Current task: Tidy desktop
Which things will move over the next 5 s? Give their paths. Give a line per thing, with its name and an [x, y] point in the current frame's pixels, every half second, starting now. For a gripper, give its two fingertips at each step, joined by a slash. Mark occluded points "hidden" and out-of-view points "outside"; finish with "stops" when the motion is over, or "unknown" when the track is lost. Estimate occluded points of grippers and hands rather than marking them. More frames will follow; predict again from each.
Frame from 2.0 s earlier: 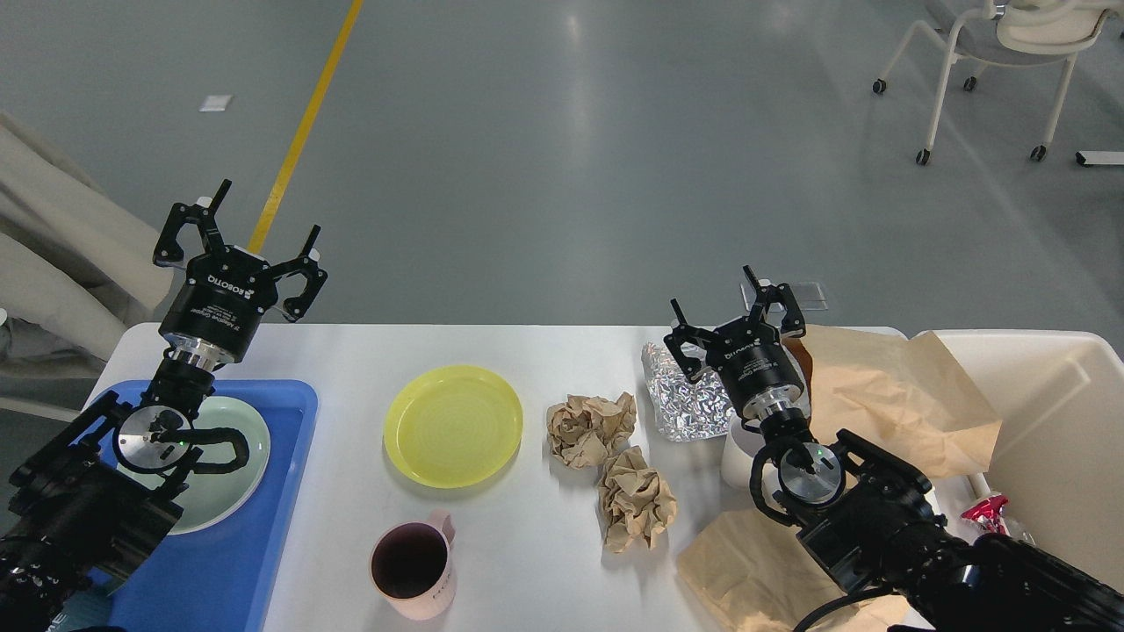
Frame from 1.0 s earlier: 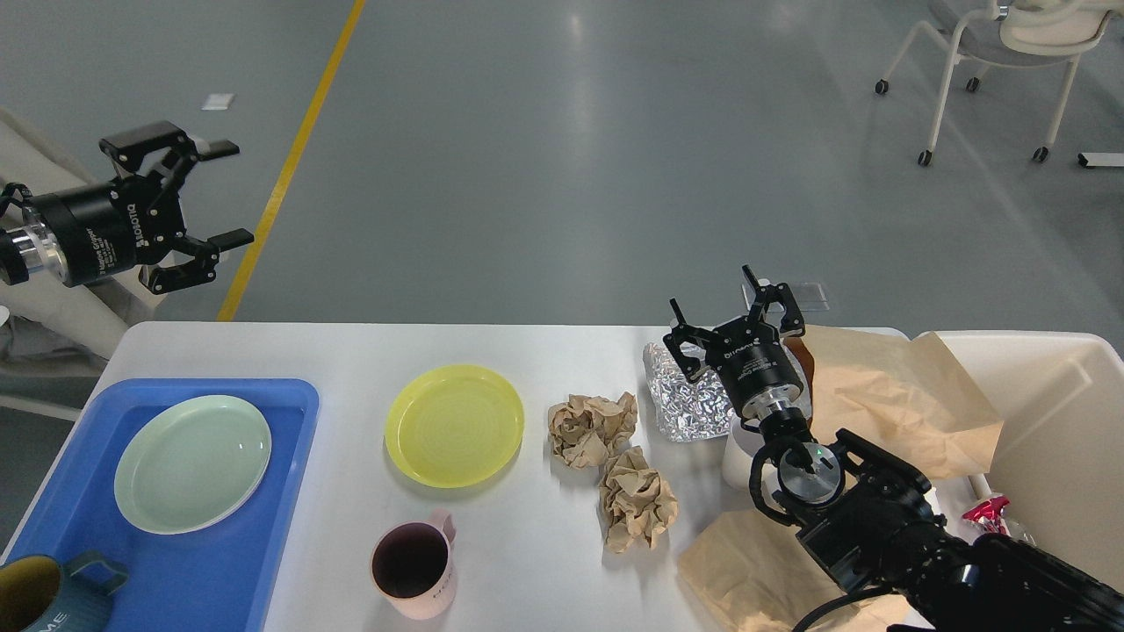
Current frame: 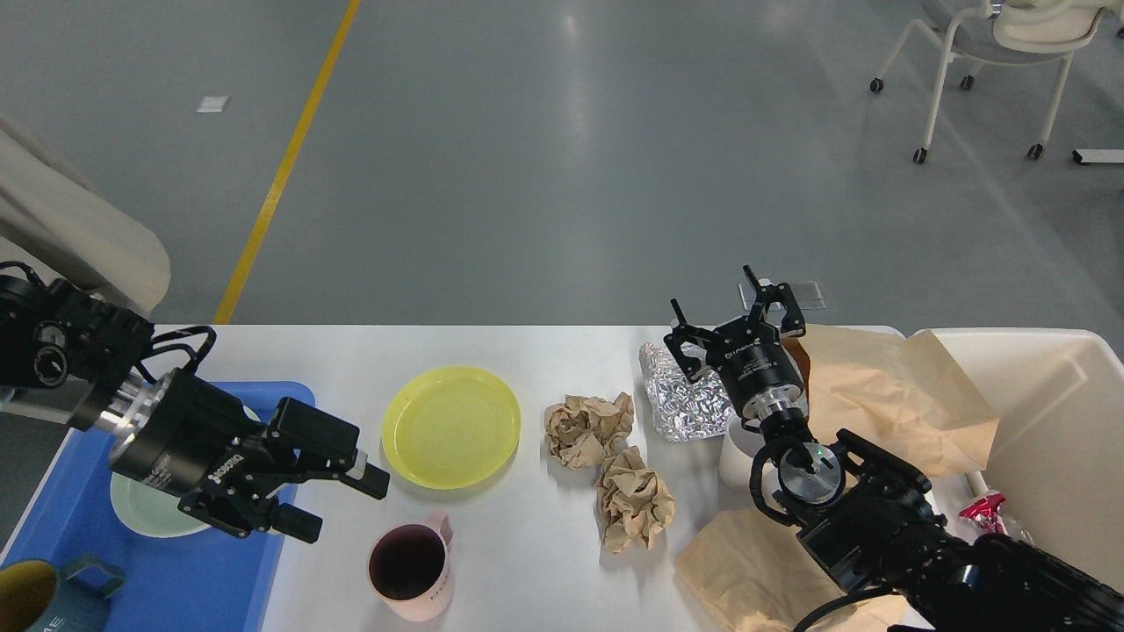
pink mug: [415, 569] [415, 569] [415, 569] [417, 564] [387, 540] [256, 525] [159, 579] [158, 590] [164, 592] stops
robot's left gripper: [389, 503]/[323, 539] [407, 567]/[348, 566] [418, 572]/[370, 566] [398, 570]/[398, 570] [353, 523]/[353, 523] [150, 503]/[150, 503] [121, 569]/[120, 568] [165, 585]/[105, 572] [167, 390]/[102, 385] [282, 253]/[223, 244] [390, 387]/[338, 374]

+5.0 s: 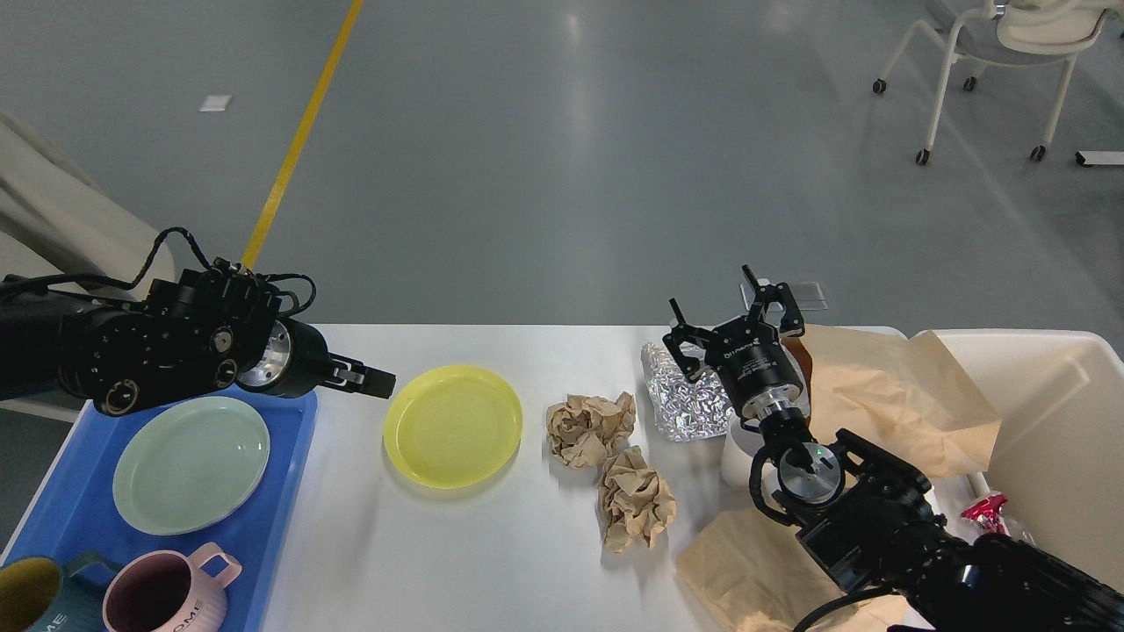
yellow plate: [453, 427] [453, 427] [453, 427] [453, 427] [450, 430] [433, 433] [403, 435] [248, 342] [168, 412] [150, 451] [163, 457]
robot's left gripper: [389, 389]/[338, 376] [370, 408]/[319, 412] [388, 427]/[342, 439] [384, 430]/[351, 440] [390, 443]/[386, 444] [399, 453]/[399, 453] [334, 447]/[334, 447] [121, 327]/[121, 327] [31, 426]/[31, 426] [98, 452]/[61, 464] [113, 384]/[54, 410]

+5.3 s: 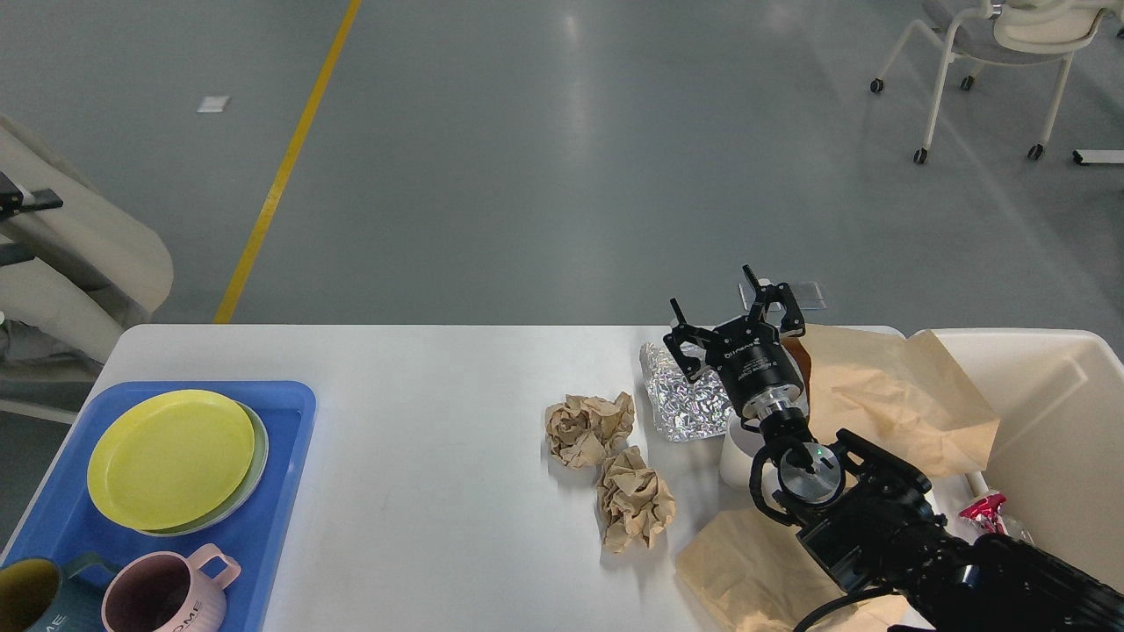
robot's left gripper: [59, 211]/[27, 259] outside/[125, 70] [194, 1]/[257, 80] [235, 29]/[304, 98] [268, 69]/[335, 131] [279, 196]/[343, 245] [274, 241]/[339, 287] stops
robot's right gripper: [738, 259]/[672, 291] [738, 259]/[673, 291] [738, 259]/[673, 291] [738, 259]/[672, 290] [738, 258]/[672, 290] [738, 258]/[672, 290] [739, 259]/[673, 291] [738, 259]/[673, 291] [737, 259]/[671, 291] [786, 132]/[711, 169] [898, 99]/[810, 121]

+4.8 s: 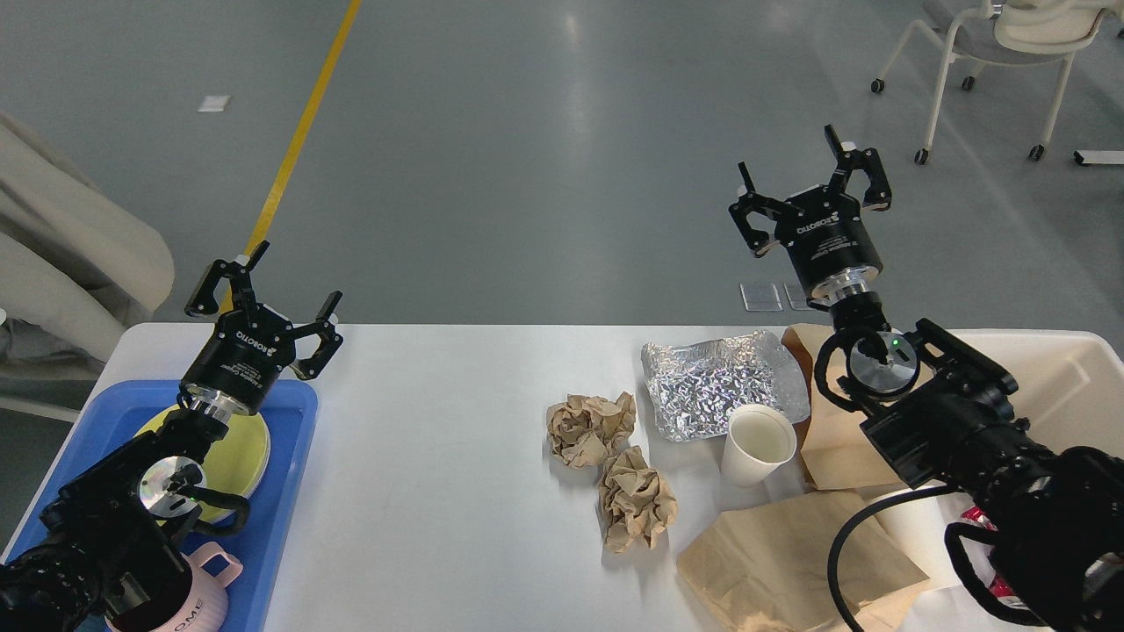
flat brown paper bag: [801, 567] [801, 567] [801, 567] [801, 567] [801, 567] [801, 567] [801, 567] [801, 567] [804, 574] [810, 584] [941, 340]
robot's right gripper: [841, 110]/[760, 145] [888, 90]/[801, 110] [839, 59]/[768, 115] [724, 212]/[792, 236] [816, 377]/[914, 374] [855, 430]/[952, 455] [900, 528]/[990, 585] [843, 606]/outside outside [847, 630]/[847, 630] [1011, 342]/[1011, 342]

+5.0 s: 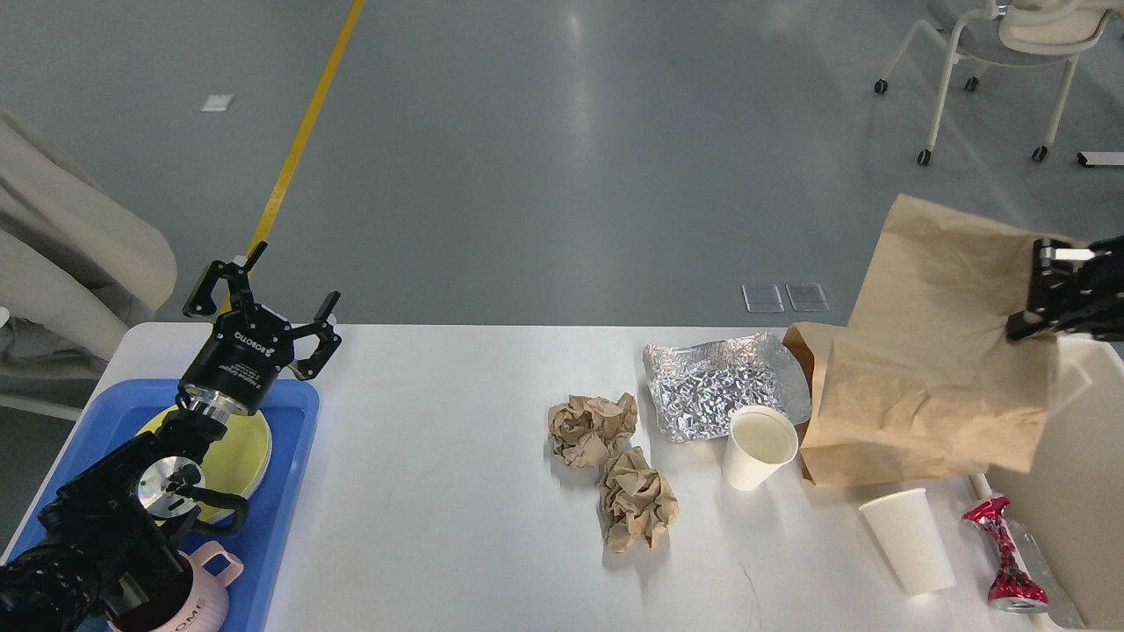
flat brown paper bag: [945, 334] [1112, 229] [1120, 457] [1061, 506] [1031, 536] [1018, 525] stops
wrinkled open brown paper bag: [892, 407] [892, 407] [892, 407] [892, 407] [892, 407] [892, 407] [892, 407] [890, 409] [886, 410] [900, 398] [977, 230]
white paper cup: [906, 541] [891, 548] [877, 555] [880, 548] [893, 544] stops
robot's right gripper: [1017, 336]/[1017, 336] outside outside [1097, 472]/outside [970, 257]/[1051, 297] [961, 110]/[1062, 128] [914, 362]/[991, 364] [934, 400]/[1011, 409] [950, 426]/[950, 426] [977, 389]/[977, 389] [1080, 157]/[1080, 157]

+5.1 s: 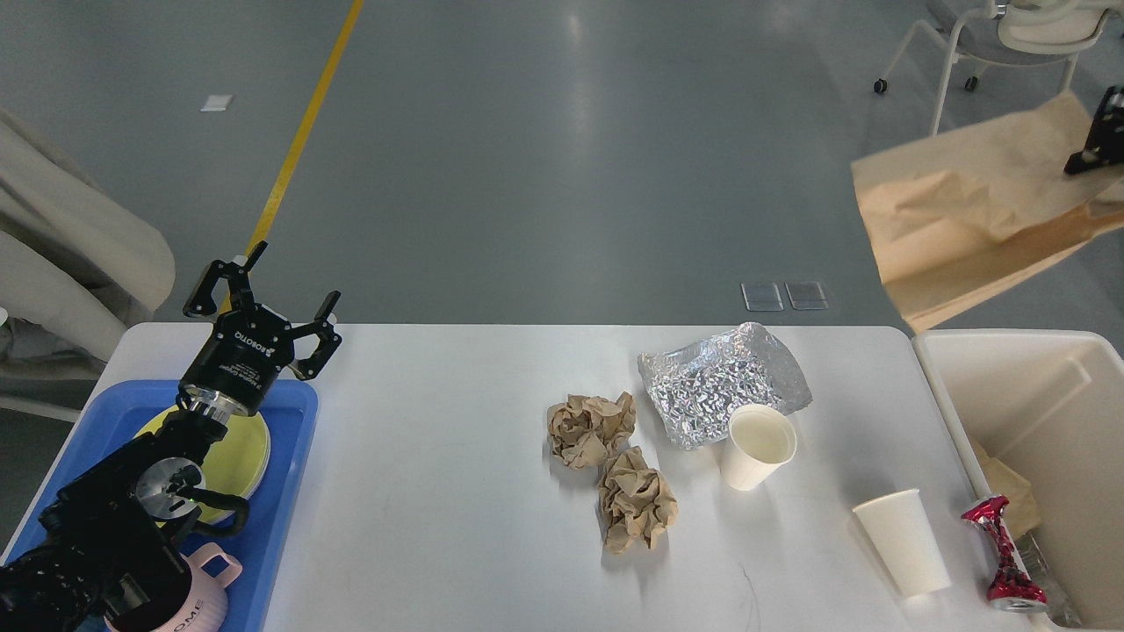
wrinkled open brown paper bag: [987, 209] [1109, 153] [1079, 444] [1054, 515] [1057, 562] stops
white paper cup: [757, 446] [757, 446] [757, 446] [757, 446] [757, 446] [757, 446] [757, 446] [769, 426] [811, 359] [853, 293] [1028, 258]
robot's right gripper: [1106, 118]/[1106, 118] outside outside [1109, 381]/outside [886, 308]/[984, 298] [737, 350]/[818, 330] [763, 406]/[834, 396] [788, 441]/[801, 439] [794, 449]/[794, 449] [889, 281]/[889, 281] [1086, 241]/[1086, 241]

